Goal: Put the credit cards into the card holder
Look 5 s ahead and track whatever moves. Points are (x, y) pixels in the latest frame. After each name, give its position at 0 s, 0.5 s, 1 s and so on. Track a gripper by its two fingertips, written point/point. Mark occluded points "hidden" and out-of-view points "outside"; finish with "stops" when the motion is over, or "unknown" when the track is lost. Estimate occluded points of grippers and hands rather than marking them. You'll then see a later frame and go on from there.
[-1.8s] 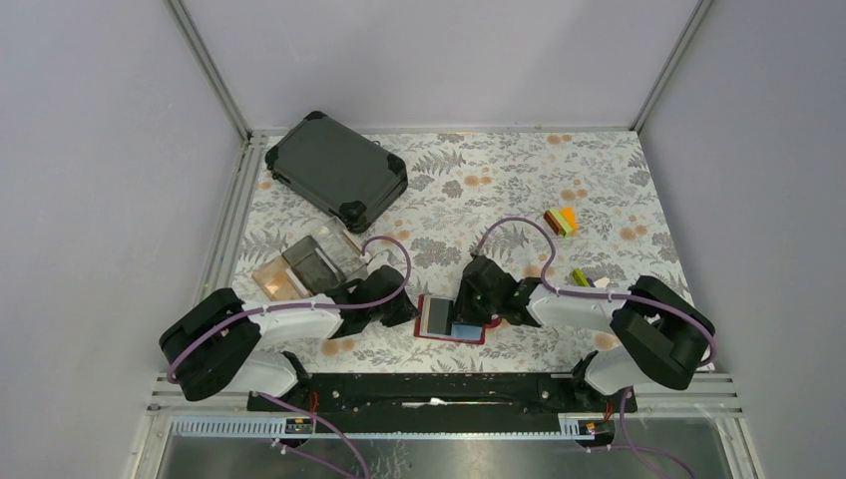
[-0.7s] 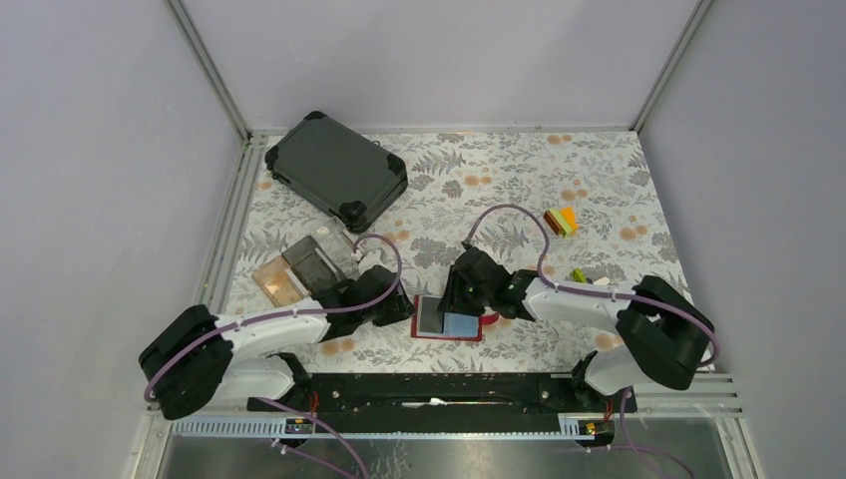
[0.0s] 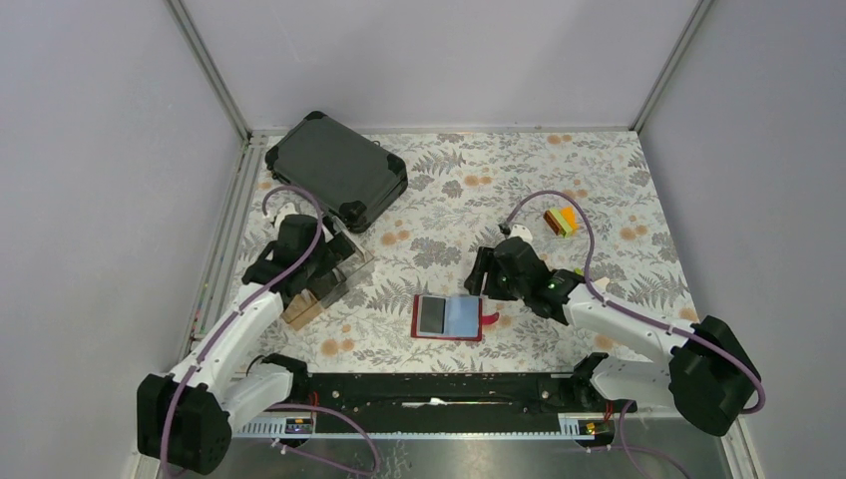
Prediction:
robot's left gripper: (323, 267)/(353, 245) (319, 267)/(344, 246) (326, 264)/(344, 249) (326, 260)/(337, 251) (326, 262)/(330, 258) (317, 268)/(332, 255) (325, 263)/(335, 254) (327, 260)/(332, 255) (326, 259)/(328, 257) (320, 262)/(321, 262) (316, 255)/(317, 254)

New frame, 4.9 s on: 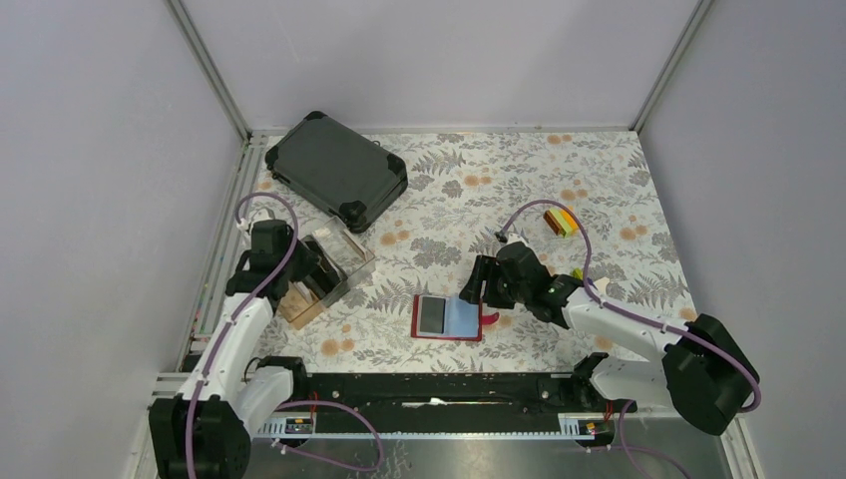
black credit card: (319, 267) (346, 242) (422, 295) (431, 302) (433, 306) (435, 311) (437, 312) (438, 314) (441, 316) stops
robot's left gripper: (317, 258)/(317, 257) (341, 245)/(342, 244) (415, 296)/(416, 296) (425, 302)/(425, 302) (429, 308)/(429, 308) (429, 310)/(430, 310) (430, 310)/(431, 309) (433, 314)/(434, 314) stops
robot's right gripper: (461, 294)/(481, 297) (469, 297)/(493, 299) (485, 320)/(508, 323) (494, 326)/(496, 327) (491, 323)/(491, 323) (491, 322)/(491, 322) (491, 322)/(491, 322) (491, 322)/(491, 322) (491, 322)/(491, 322) (492, 321)/(492, 321) (487, 314)/(500, 317)

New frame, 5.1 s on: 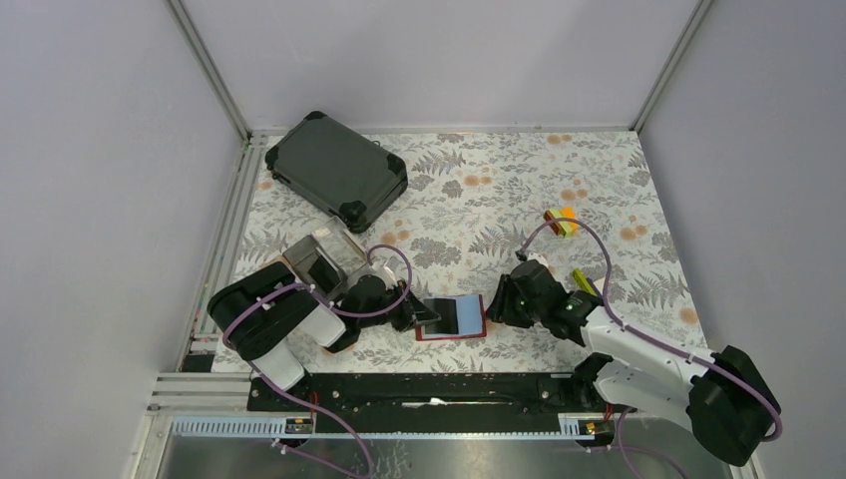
black credit card: (446, 316) (446, 316) (446, 316) (446, 316) (448, 315) (450, 316) (451, 316) (454, 316) (461, 315) stops
robot's left gripper: (439, 316)/(440, 316) (440, 316)/(441, 316) (440, 316)/(440, 316) (438, 317)/(439, 316) (441, 316)/(442, 316) (444, 316)/(445, 316) (439, 314)/(451, 308) (443, 316)/(454, 312) (452, 314)/(461, 311) stops
robot's right gripper: (486, 314)/(498, 316) (476, 319)/(483, 320) (478, 325)/(479, 325) (479, 325)/(479, 325) (479, 325)/(479, 325) (479, 325)/(479, 325) (479, 325)/(479, 325) (480, 324)/(480, 324) (480, 323)/(481, 323) (488, 323)/(495, 324) (485, 320)/(492, 321)

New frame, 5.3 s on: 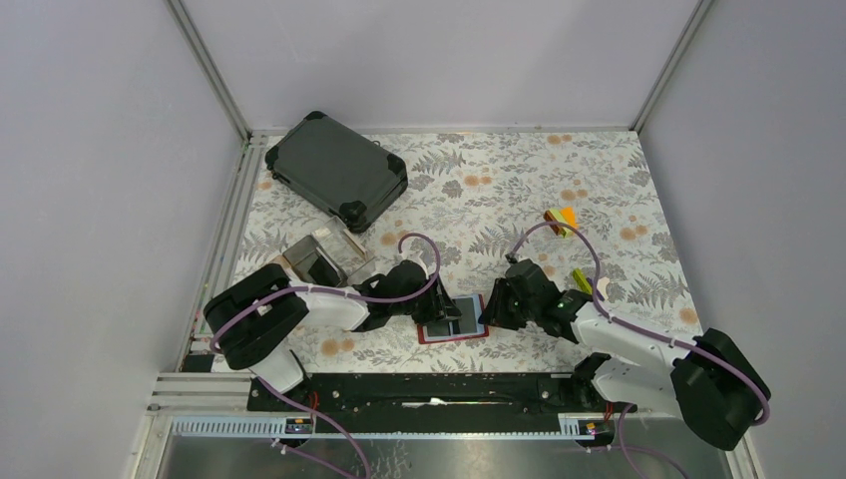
robot's left gripper: (451, 318)/(461, 314) (452, 318)/(461, 315) (455, 319)/(466, 317) (457, 321)/(470, 318) (439, 312)/(466, 309) (405, 309)/(434, 304) (400, 312)/(424, 308) (402, 315)/(421, 311) stops
robot's right gripper: (480, 320)/(485, 321) (481, 326)/(481, 326) (480, 326)/(480, 326) (480, 325)/(484, 325) (479, 319)/(489, 320) (470, 318)/(478, 319) (464, 309)/(473, 310) (466, 318)/(473, 318) (468, 321)/(474, 322) (467, 321)/(472, 321) (464, 318)/(466, 319)

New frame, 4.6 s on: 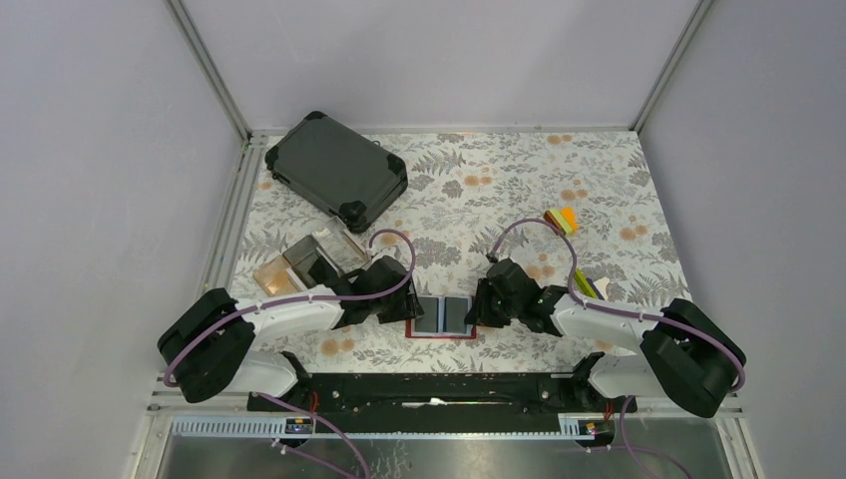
robot's left gripper: (407, 315)/(422, 312) (408, 315)/(422, 312) (397, 314)/(418, 310) (403, 301)/(433, 300) (434, 305)/(458, 304) (443, 312)/(462, 311) (436, 314)/(453, 313) (442, 316)/(455, 315) (432, 315)/(449, 314) (438, 318)/(447, 317) (439, 317)/(446, 316)

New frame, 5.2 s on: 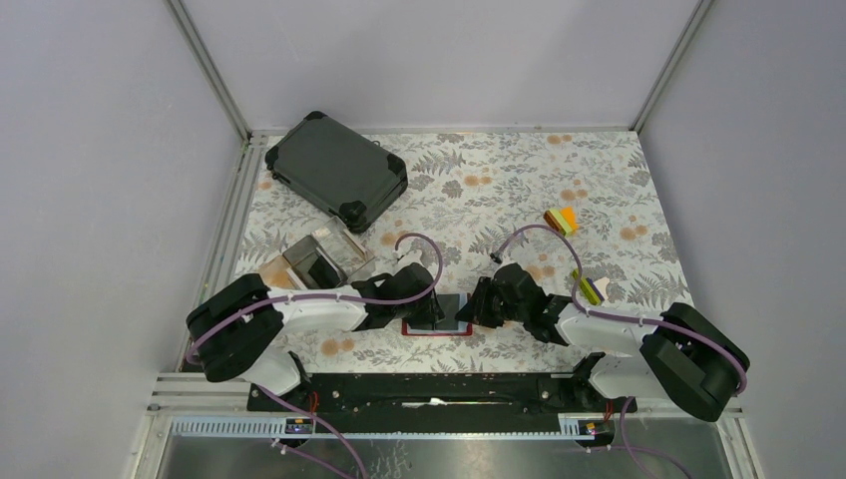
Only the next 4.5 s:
red card holder: (438, 314) (436, 313) (436, 312) (443, 312) (443, 312) (444, 311) (447, 310) (450, 309) stops
dark grey credit card: (422, 312) (420, 312) (421, 313) (428, 318) (428, 318) (429, 317) (432, 315) (436, 313) stops
black credit card: (447, 312) (446, 312) (445, 309) (451, 306) (451, 306) (455, 304) (459, 302) (463, 301) stops
robot's left gripper: (437, 317)/(443, 316) (436, 317)/(442, 316) (434, 315)/(441, 314) (429, 314)/(443, 311) (408, 312)/(428, 307) (406, 319)/(424, 313) (407, 315)/(424, 309) stops
robot's right gripper: (456, 316)/(459, 316) (455, 315)/(457, 316) (452, 311)/(454, 312) (441, 300)/(443, 301) (445, 291)/(453, 291) (446, 303)/(467, 297) (439, 309)/(465, 295) (453, 305)/(474, 294) (451, 303)/(476, 293) (467, 308)/(481, 304)

